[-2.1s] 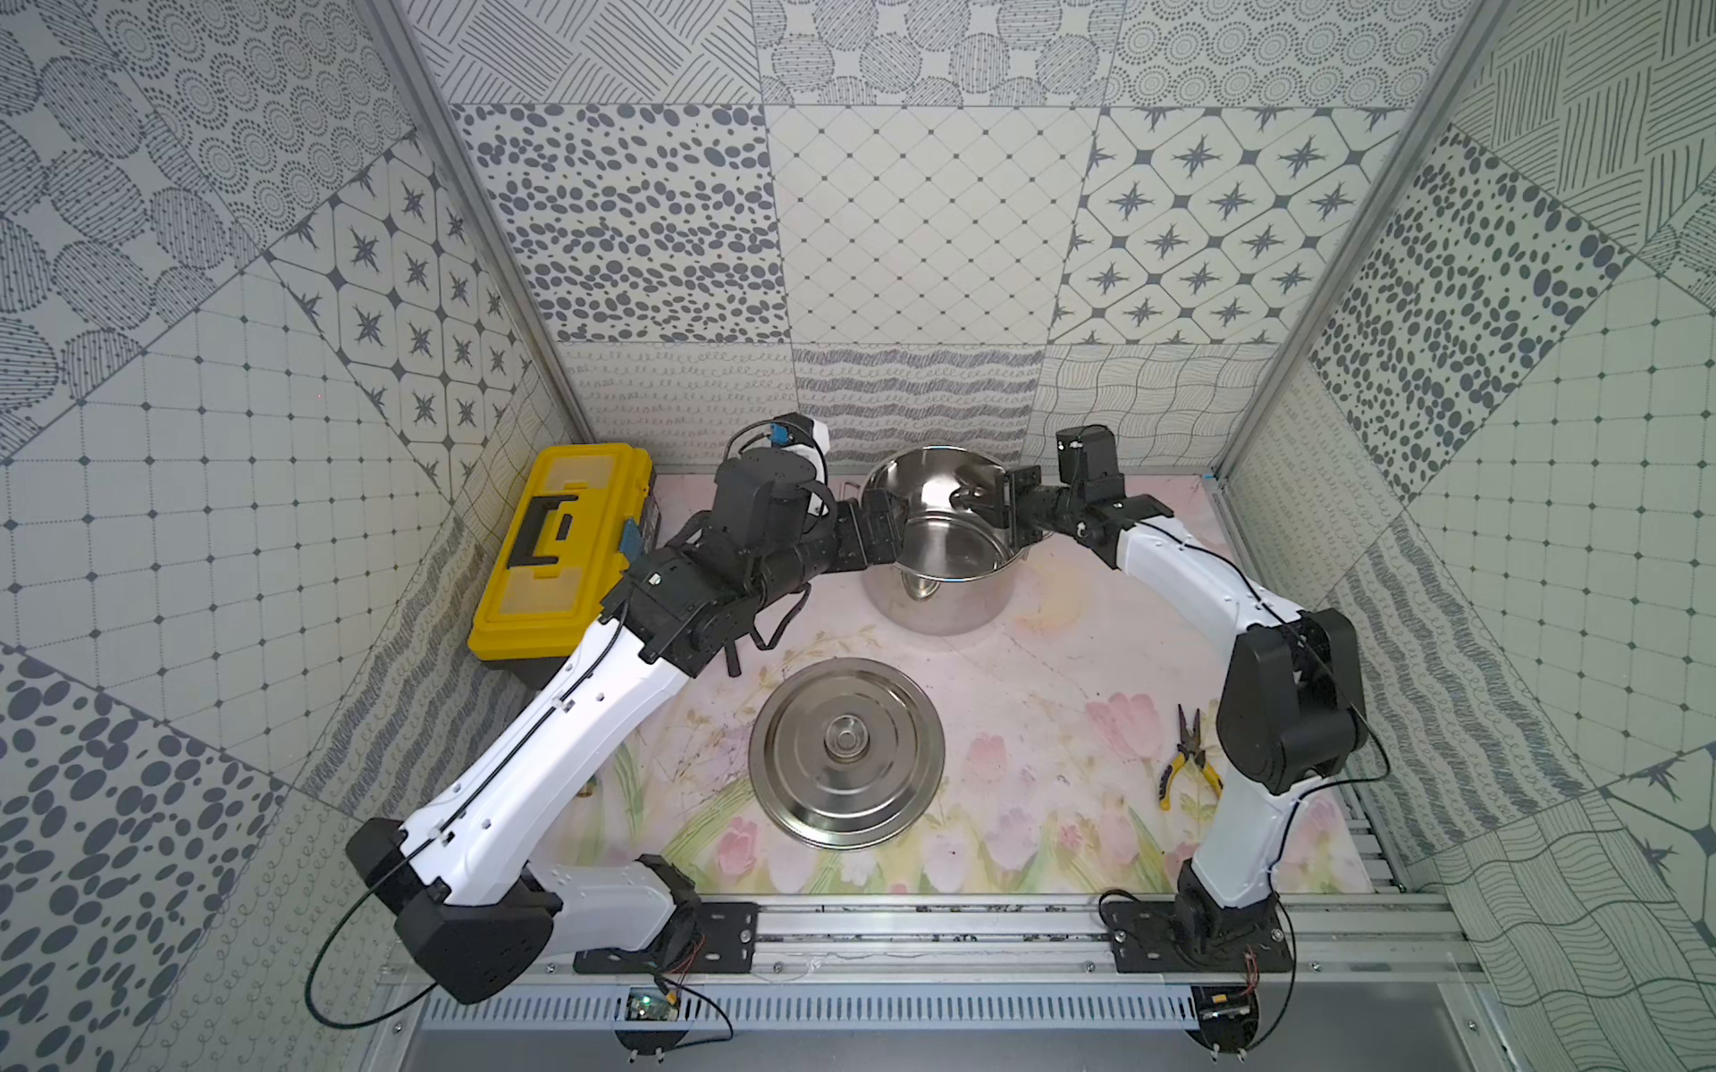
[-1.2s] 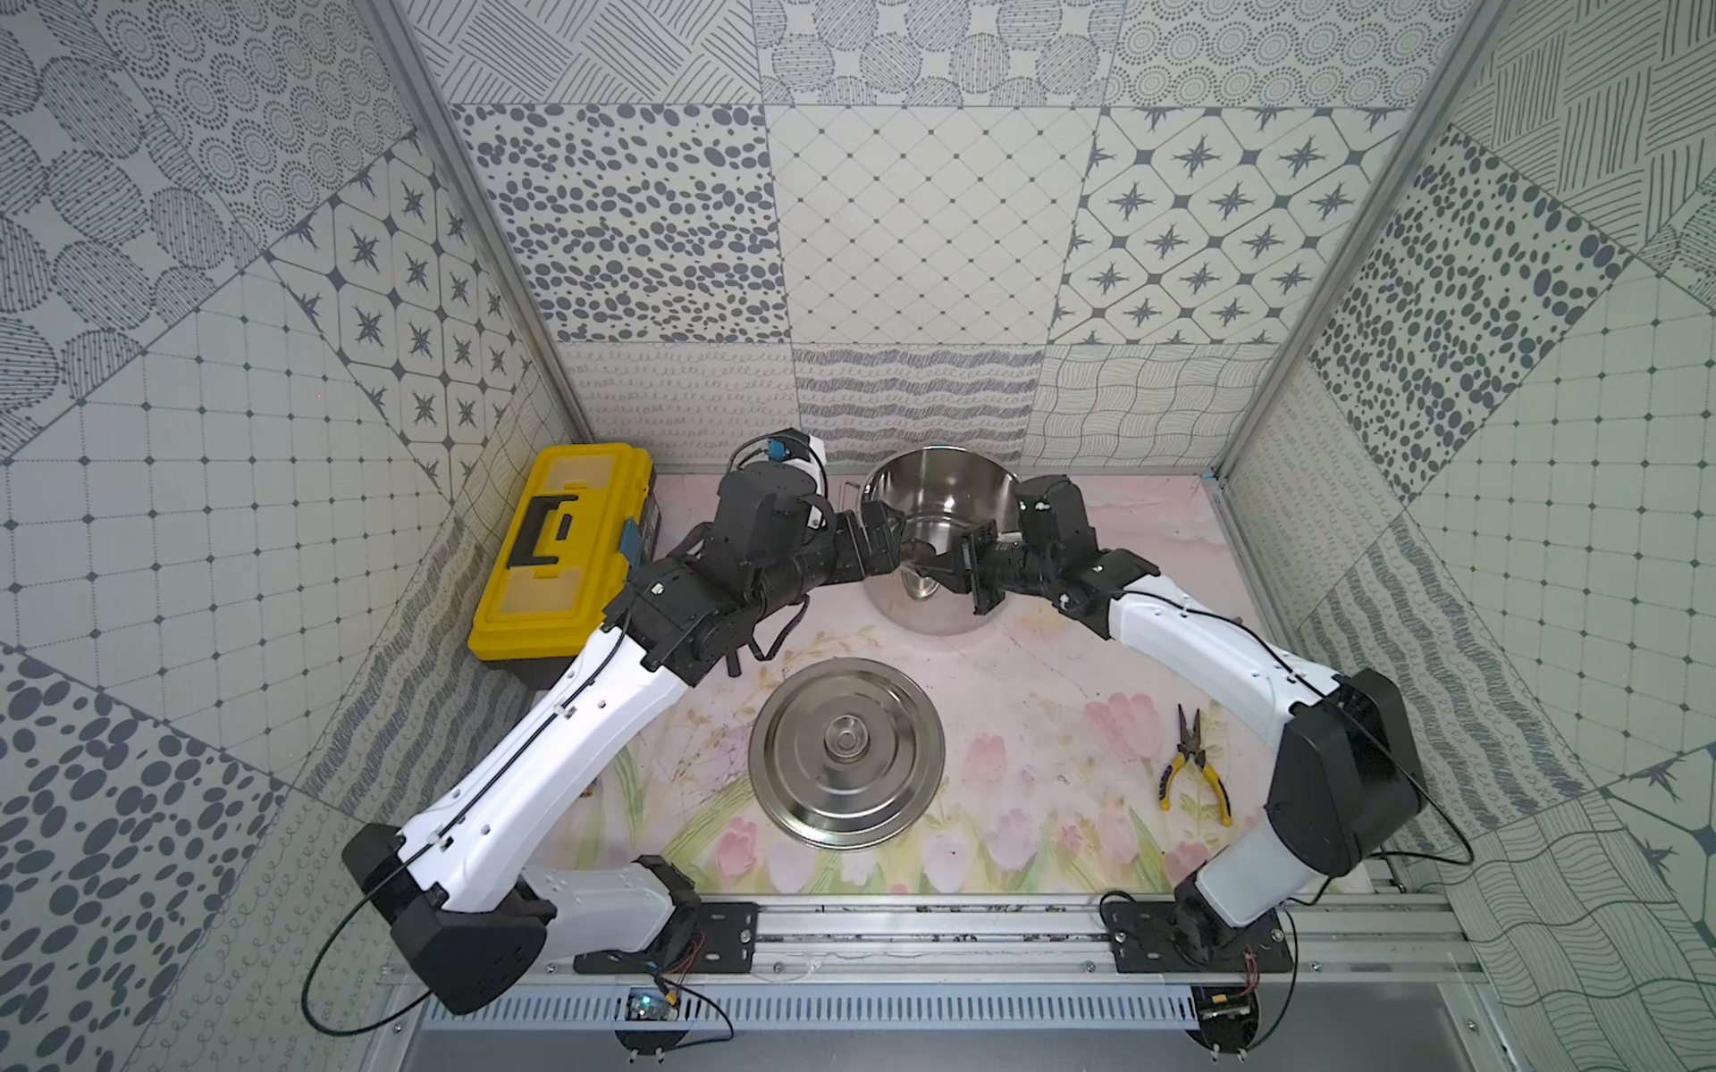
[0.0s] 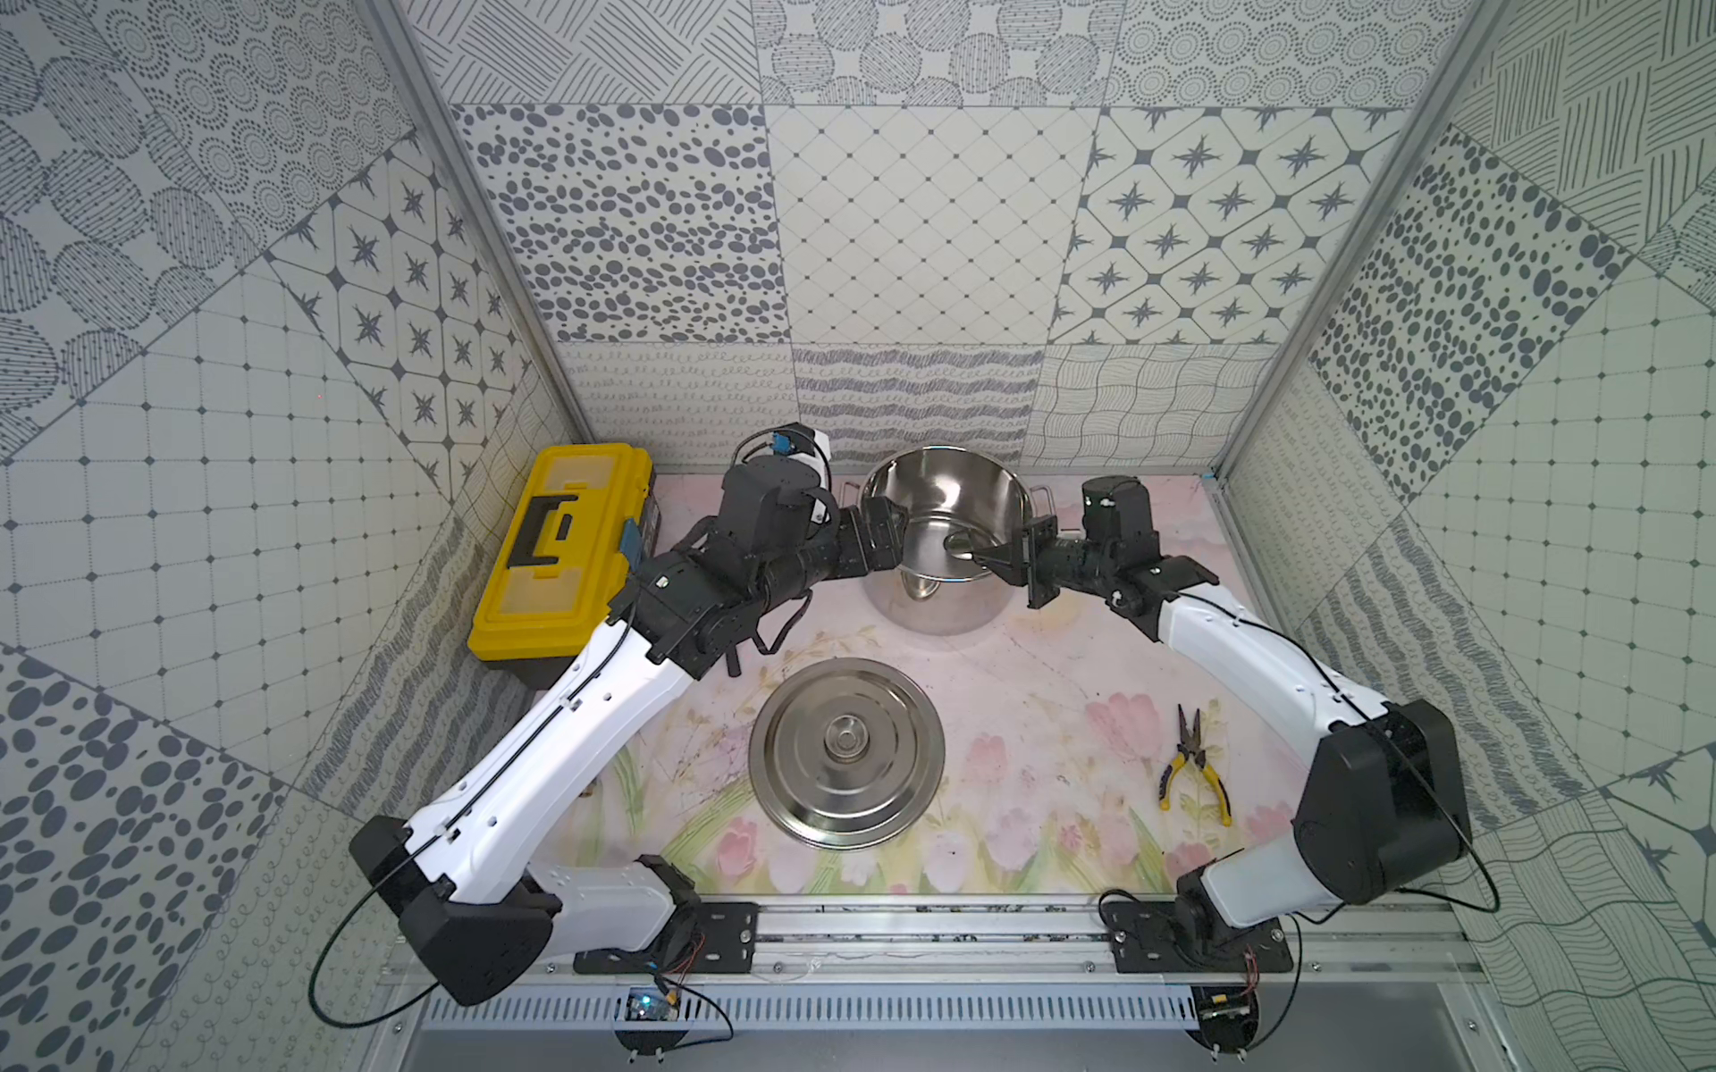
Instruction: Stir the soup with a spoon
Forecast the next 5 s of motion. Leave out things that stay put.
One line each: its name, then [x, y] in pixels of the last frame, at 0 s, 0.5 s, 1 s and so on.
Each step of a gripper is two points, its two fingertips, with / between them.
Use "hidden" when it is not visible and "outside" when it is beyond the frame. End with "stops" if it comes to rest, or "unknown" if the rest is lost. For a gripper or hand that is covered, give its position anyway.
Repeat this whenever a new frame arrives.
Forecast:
steel ladle: [963, 547] [915, 562] [911, 524] [972, 520] [961, 558] [922, 565] [925, 518] [967, 538] [968, 548] [919, 534] [942, 513]
robot's right gripper: [972, 553]/[972, 558] [909, 570]/[909, 574] [901, 523]/[902, 527] [975, 518]/[975, 523] [974, 564]/[974, 569] [926, 572]/[927, 577] [926, 519]/[926, 524] [982, 533]/[982, 537] [971, 570]/[971, 575] [913, 552]/[914, 556] [948, 514]/[948, 518]

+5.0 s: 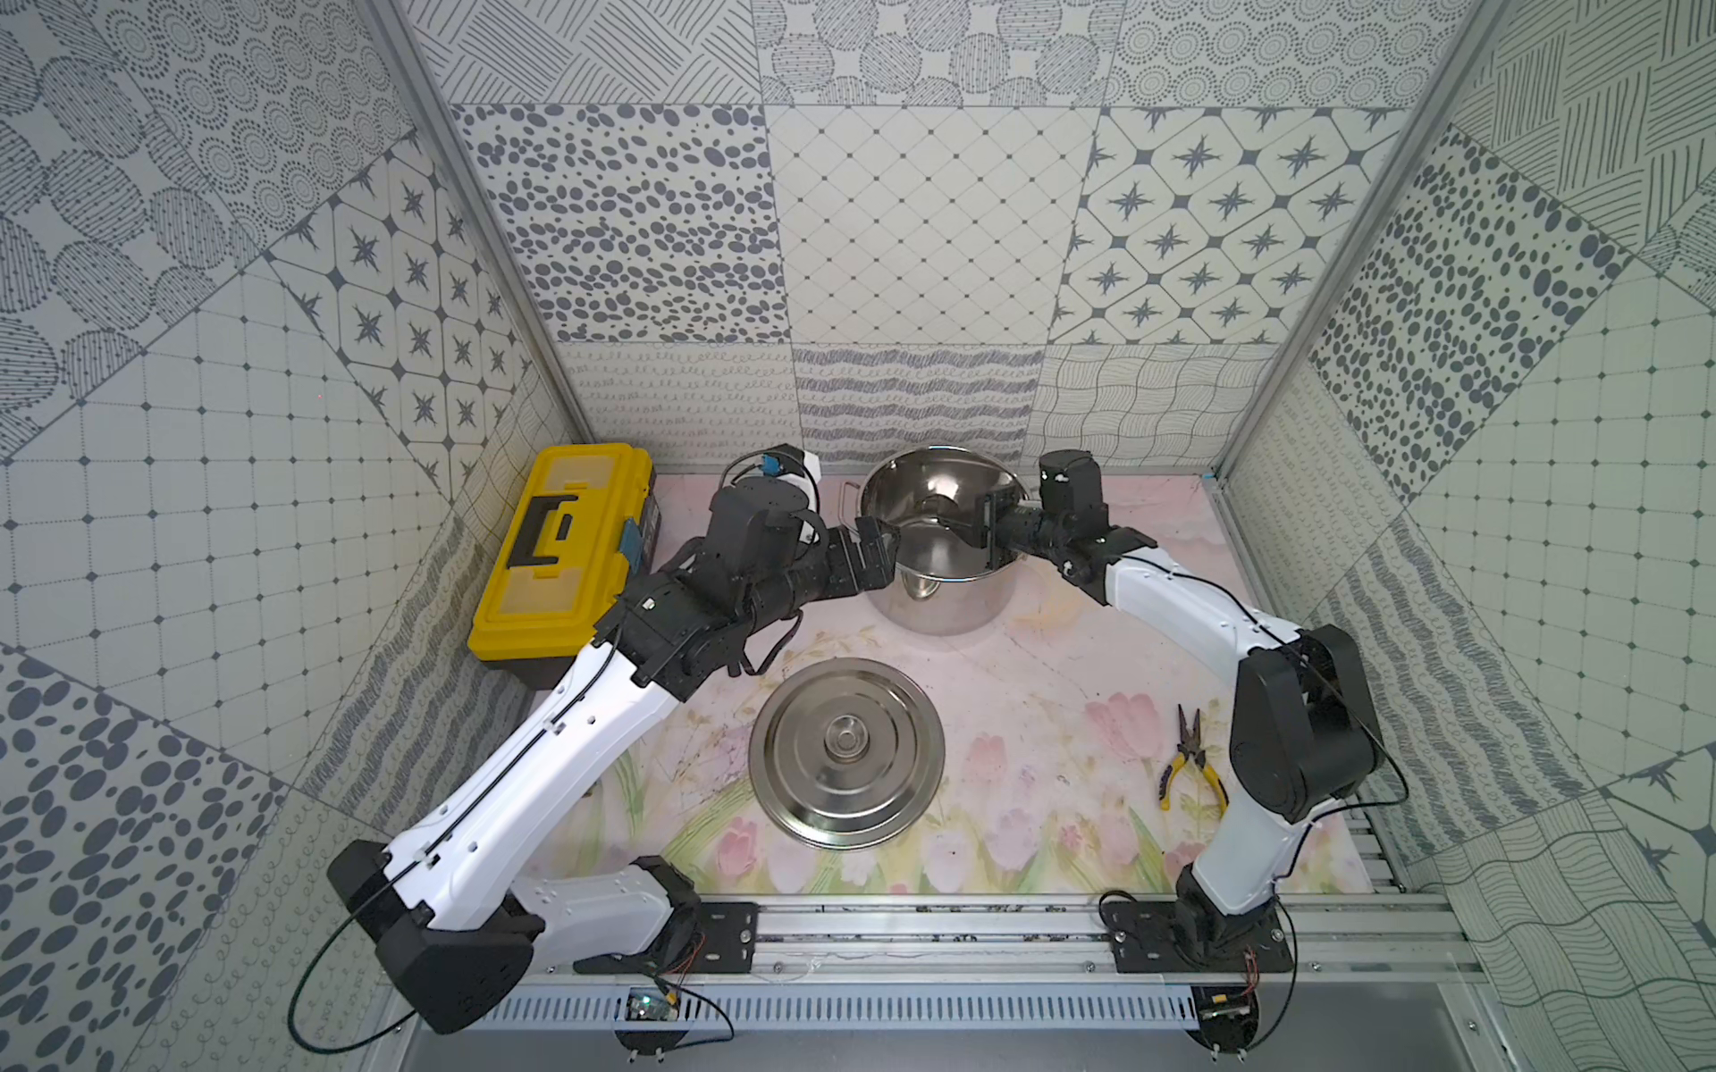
steel ladle: [938, 512] [982, 537] [970, 567] [945, 552] [955, 501] [987, 536] [956, 560] [944, 553] [972, 542] [960, 564] [922, 563]
robot's left gripper: [828, 547]/[898, 534] [835, 549]/[905, 536] [838, 546]/[908, 532] [838, 545]/[907, 531] [833, 543]/[903, 528] [835, 542]/[905, 527] [851, 520]/[921, 507] [857, 504]/[923, 490] stops
robot's right gripper: [941, 515]/[941, 519] [997, 541]/[997, 545] [978, 580]/[978, 585] [927, 547]/[927, 552] [958, 502]/[957, 506] [997, 540]/[996, 545] [960, 578]/[960, 583] [931, 532]/[931, 537] [981, 525]/[981, 529] [982, 574]/[982, 578] [920, 566]/[920, 571]

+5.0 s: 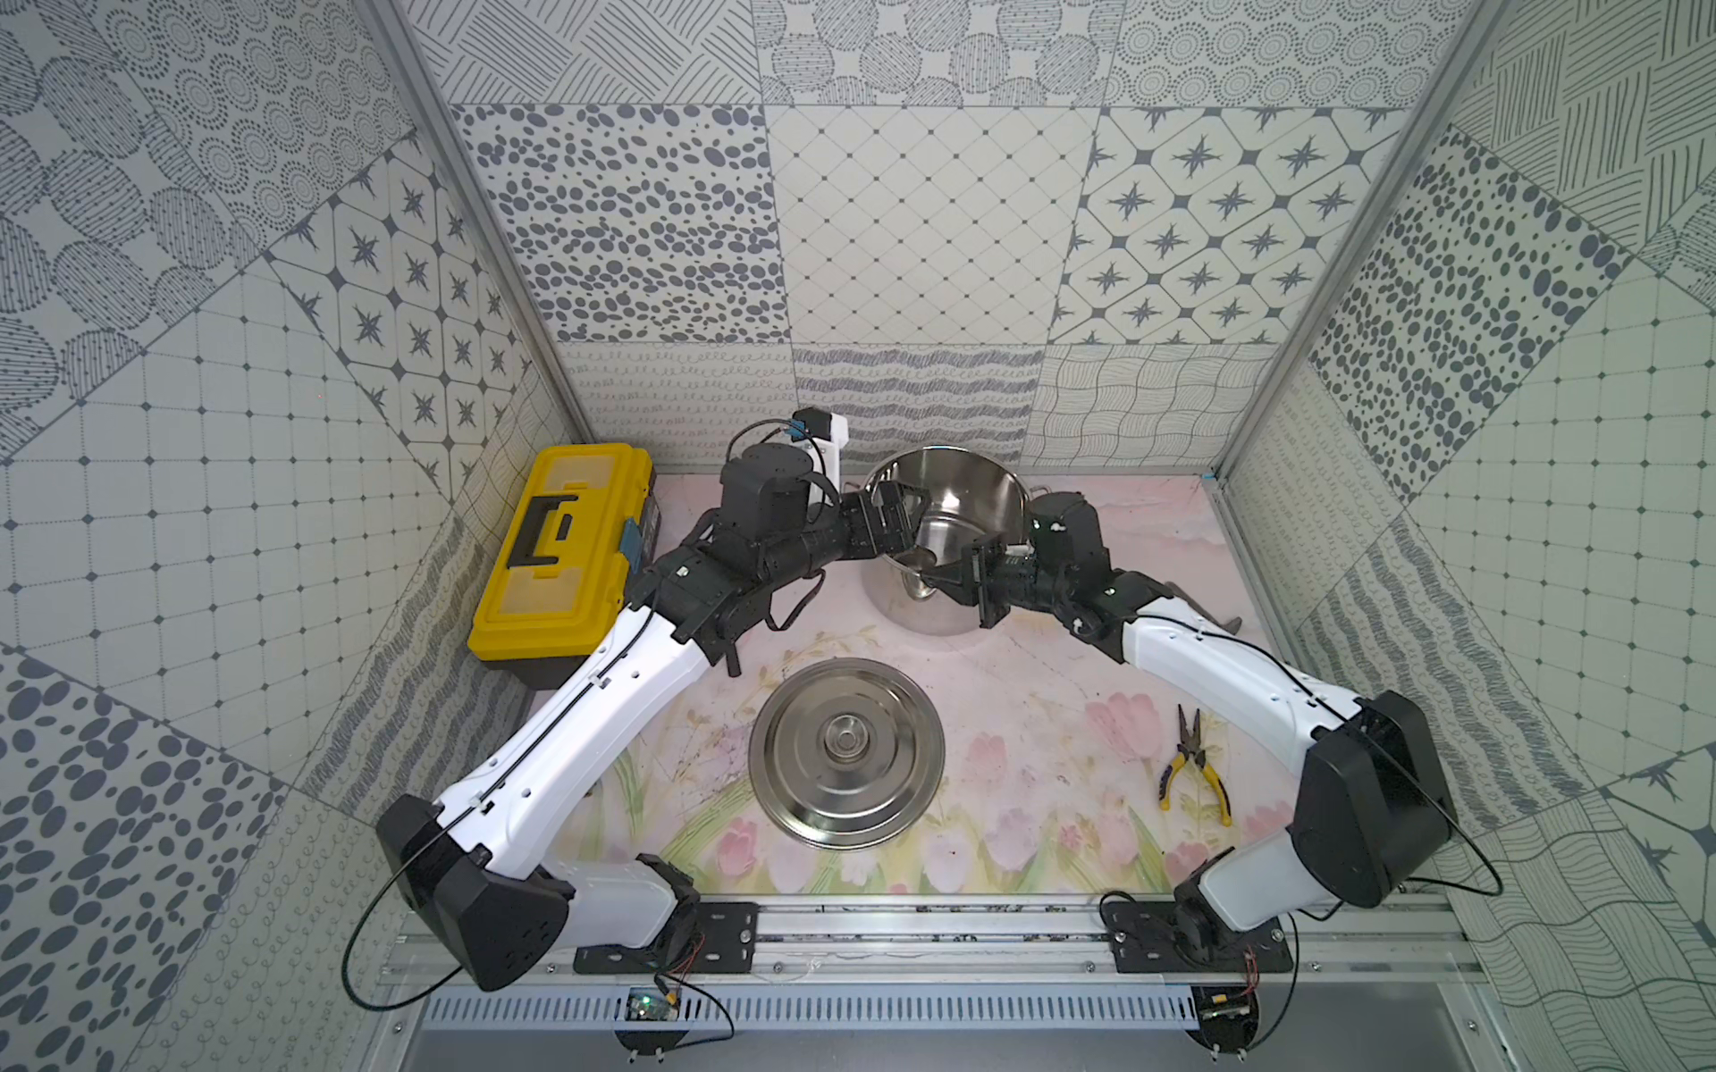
steel ladle: [920, 565] [952, 527] [973, 538] [945, 563] [929, 523] [971, 523] [957, 562] [920, 558] [939, 507] [970, 541] [933, 564]
robot's right gripper: [923, 571]/[923, 575] [942, 518]/[942, 523] [992, 548]/[992, 552] [951, 578]/[952, 583] [922, 515]/[922, 519] [986, 520]/[986, 524] [972, 570]/[971, 574] [917, 565]/[918, 570] [938, 504]/[938, 509] [987, 544]/[987, 549] [938, 583]/[939, 588]

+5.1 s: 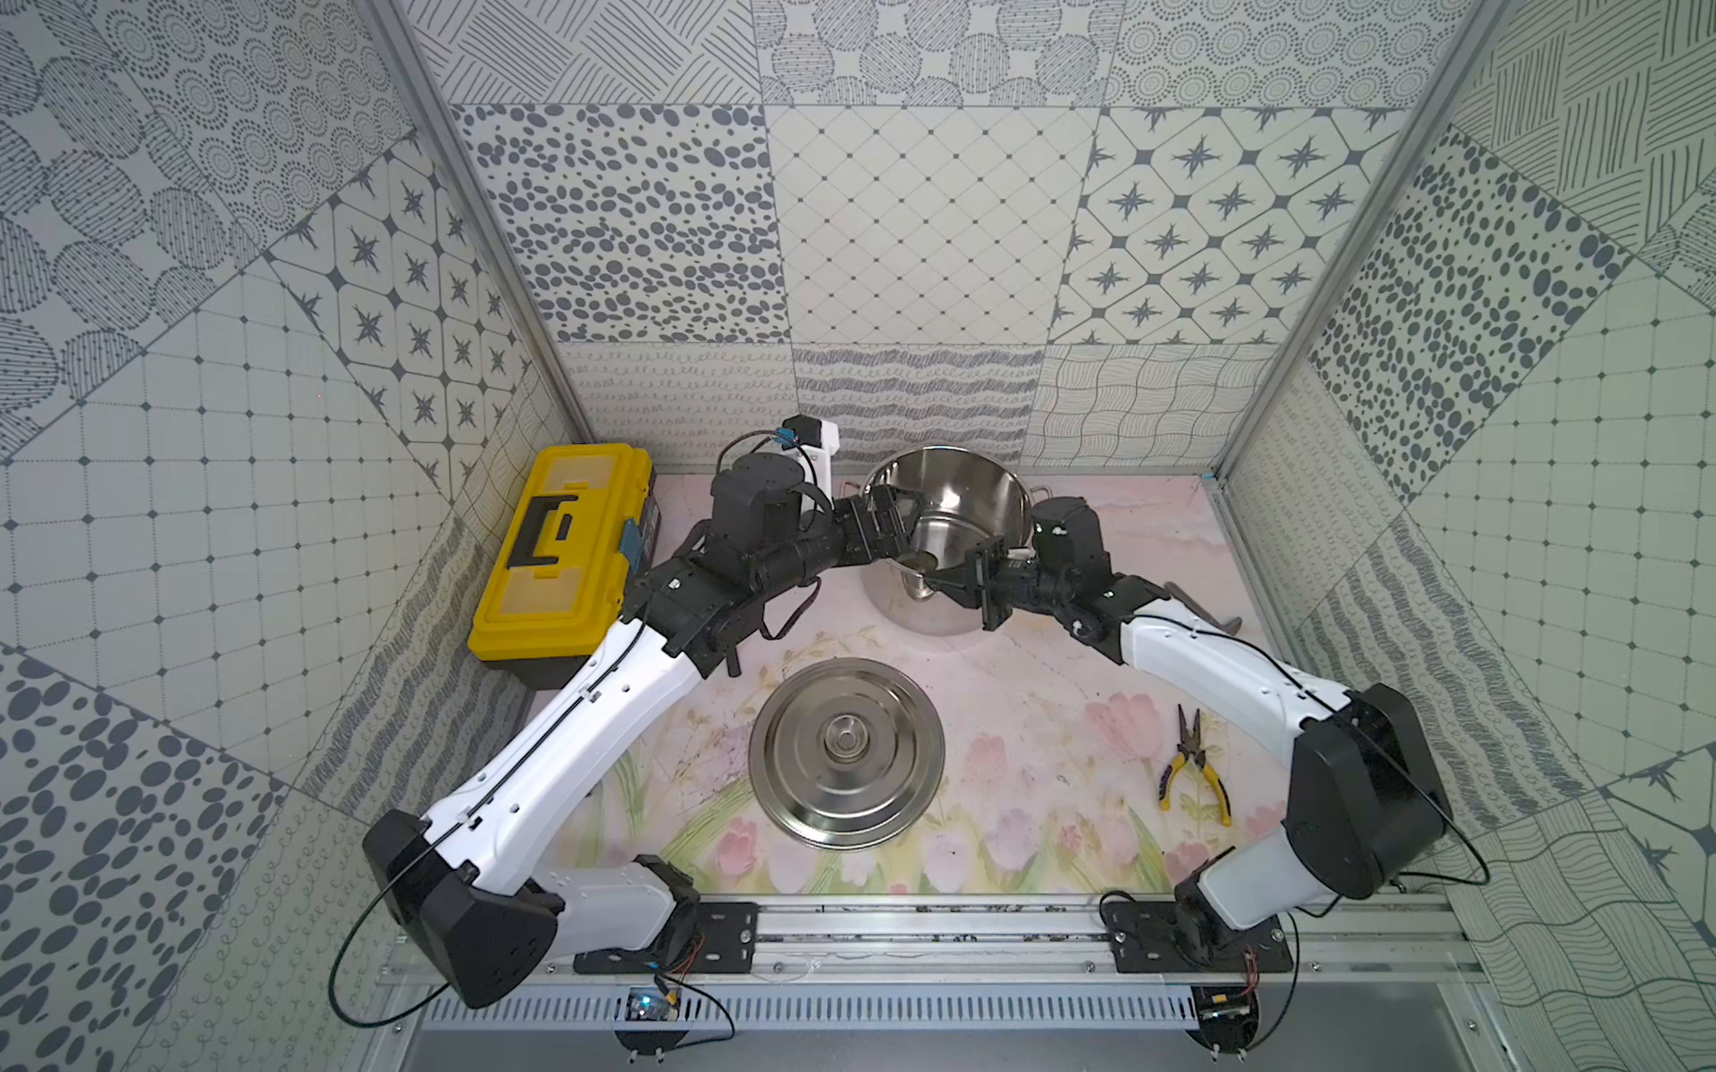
steel ladle: [922, 568] [917, 517] [952, 539] [941, 553] [981, 526] [1049, 538] [1111, 617] [1088, 641] stops
robot's left gripper: [861, 510]/[923, 499] [856, 514]/[918, 501] [856, 516]/[918, 503] [854, 516]/[916, 503] [853, 516]/[915, 504] [855, 516]/[917, 504] [845, 529]/[907, 518] [829, 552]/[893, 539] [781, 590]/[852, 585] [713, 628]/[779, 622] [687, 649]/[749, 640]
robot's right gripper: [926, 573]/[926, 578] [923, 517]/[923, 521] [960, 545]/[960, 550] [942, 560]/[942, 565] [966, 539]/[966, 544] [1095, 499]/[1097, 502] [1134, 651]/[1139, 652] [1098, 682]/[1105, 682] [1064, 664]/[1129, 676] [1109, 585]/[1179, 595] [1110, 600]/[1175, 608]

